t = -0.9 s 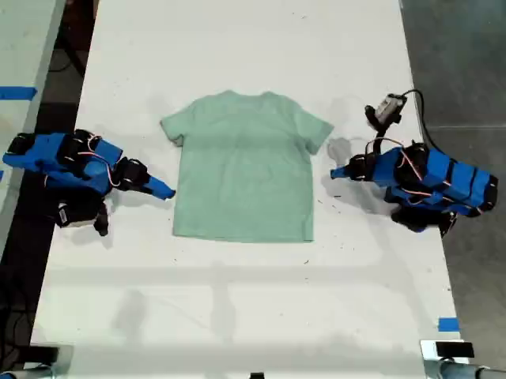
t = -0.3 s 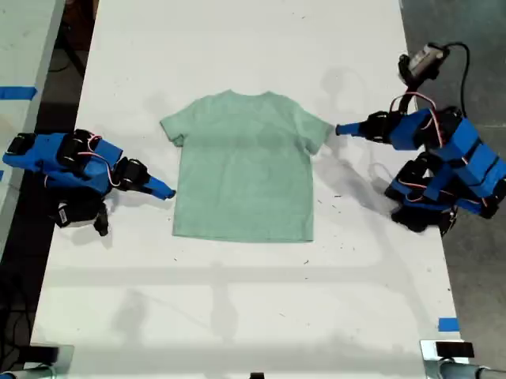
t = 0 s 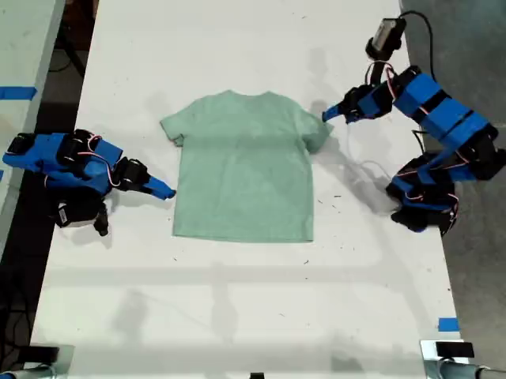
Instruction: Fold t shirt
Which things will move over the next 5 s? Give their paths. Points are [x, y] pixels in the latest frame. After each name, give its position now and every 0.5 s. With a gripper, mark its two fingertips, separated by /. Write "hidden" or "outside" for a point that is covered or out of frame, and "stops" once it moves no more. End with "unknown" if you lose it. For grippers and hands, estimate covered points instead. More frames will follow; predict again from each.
robot's right gripper: [346, 118]/[331, 114] [337, 131]/[327, 129] [329, 108]/[327, 108] [258, 139]/[256, 139] [275, 113]/[270, 114] [334, 170]/[334, 170] [341, 188]/[340, 187] [340, 193]/[336, 192] stops

